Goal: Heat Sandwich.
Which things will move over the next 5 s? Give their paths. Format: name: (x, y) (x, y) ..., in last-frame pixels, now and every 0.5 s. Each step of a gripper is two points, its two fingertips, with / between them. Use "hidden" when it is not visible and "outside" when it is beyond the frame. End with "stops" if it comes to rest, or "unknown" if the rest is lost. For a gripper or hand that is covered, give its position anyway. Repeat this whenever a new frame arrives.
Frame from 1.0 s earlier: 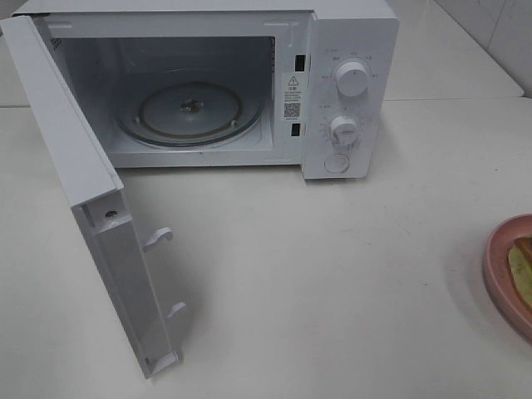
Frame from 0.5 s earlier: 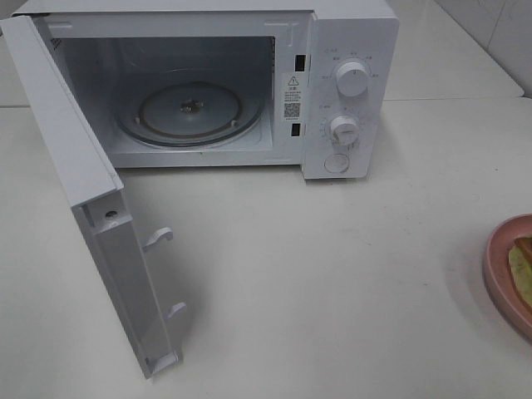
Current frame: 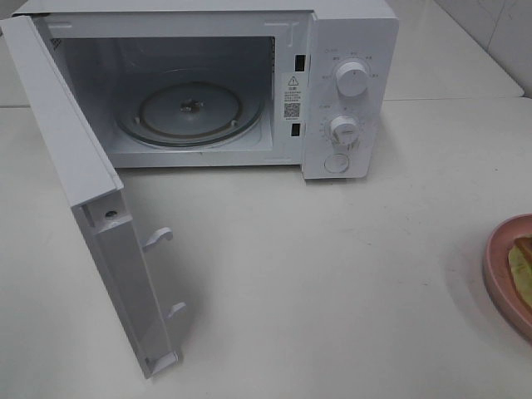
white microwave door: (88, 185) (88, 185) (88, 185) (88, 185) (88, 185) (104, 177) (137, 160) (158, 135) (170, 109) (171, 104) (171, 101)
black robot gripper: outside outside outside outside (14, 190)/(11, 136) (67, 213)/(64, 155) (122, 217)/(112, 163) (185, 175)/(160, 130) (266, 144)/(230, 105) (311, 137)/(271, 100) (324, 131)/(283, 97)

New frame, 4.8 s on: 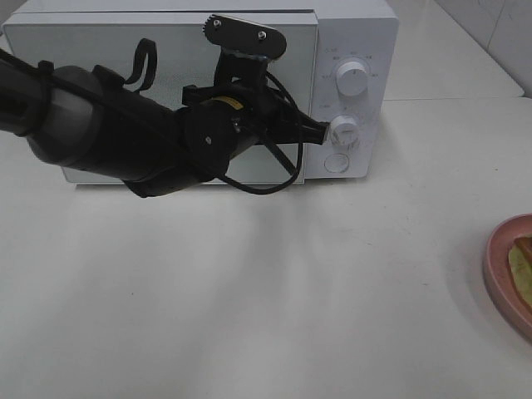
black robot gripper: (327, 133)/(286, 98) (319, 128)/(278, 96) (314, 108)/(274, 81) (311, 165)/(263, 139) (269, 237)/(207, 217) (176, 252)/(106, 239) (39, 229)/(17, 214) outside outside outside outside

